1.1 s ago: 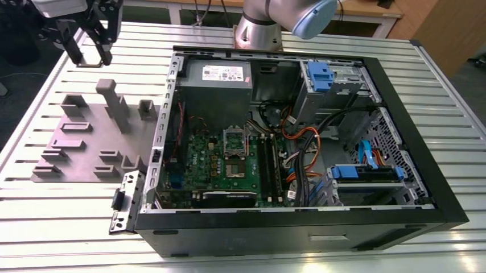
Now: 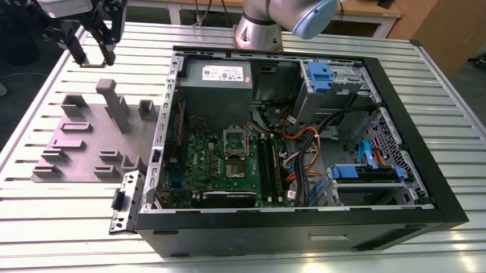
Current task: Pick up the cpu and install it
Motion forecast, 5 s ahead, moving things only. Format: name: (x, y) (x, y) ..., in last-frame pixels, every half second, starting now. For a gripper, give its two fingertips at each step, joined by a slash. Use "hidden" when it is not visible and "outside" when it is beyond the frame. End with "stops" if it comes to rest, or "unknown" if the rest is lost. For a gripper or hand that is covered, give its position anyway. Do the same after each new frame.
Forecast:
square silver CPU chip: (94, 61) (96, 61) (97, 62) (98, 62) (99, 62) (100, 63) (101, 63) stops
gripper: (112, 67)/(87, 66) (114, 67)/(89, 66) (115, 68)/(90, 68) (116, 68)/(90, 68) (116, 69)/(91, 68) (117, 69)/(92, 68) (118, 69)/(93, 68) (119, 69)/(94, 69) stops

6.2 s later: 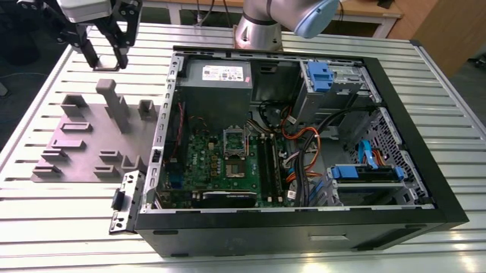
square silver CPU chip: (107, 64) (108, 64) (109, 64) (111, 64) (112, 64) (113, 64) (114, 64) (116, 64) (117, 64) (119, 64) (121, 66)
gripper: (125, 69)/(100, 69) (126, 70)/(101, 69) (127, 70)/(102, 69) (128, 70)/(103, 69) (129, 70)/(104, 69) (130, 70)/(105, 69) (132, 70)/(107, 69) (133, 70)/(108, 70) (135, 70)/(110, 70) stops

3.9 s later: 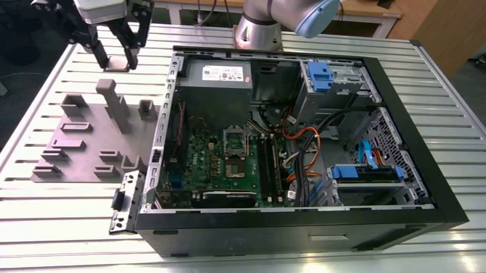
square silver CPU chip: (117, 64) (119, 64) (120, 65) (122, 67) (129, 68) (135, 70) (142, 72) (148, 74) (158, 74) (164, 75) (167, 78)
gripper: (135, 70)/(110, 70) (136, 70)/(111, 70) (137, 72)/(111, 71) (140, 73)/(114, 73) (148, 74)/(123, 73) (150, 77)/(125, 76) (153, 80)/(128, 79) (165, 80)/(140, 80) (173, 80)/(148, 80) (182, 81)/(157, 80) (184, 84)/(158, 83)

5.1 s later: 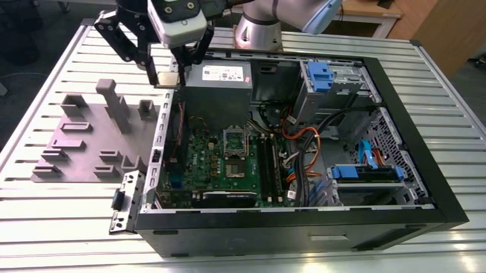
square silver CPU chip: (167, 79) (172, 85) (186, 87) (200, 89) (216, 90) (231, 91) (241, 93) (242, 95) (244, 97) (246, 99) (246, 102)
gripper: (184, 86)/(158, 85) (187, 91)/(162, 91) (202, 93)/(176, 92) (217, 94)/(192, 94) (231, 95)/(207, 94) (246, 96)/(222, 95) (258, 97)/(234, 97) (260, 103)/(236, 102) stops

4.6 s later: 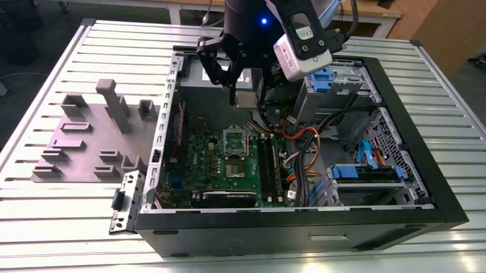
square silver CPU chip: (246, 99) (246, 102) (246, 105) (246, 107) (246, 110) (245, 112) (245, 113) (245, 114) (245, 114) (245, 115) (245, 118)
gripper: (260, 104)/(236, 103) (260, 106)/(236, 106) (260, 109)/(236, 109) (260, 111)/(236, 110) (260, 111)/(236, 111) (259, 115)/(235, 115) (259, 117)/(235, 117) stops

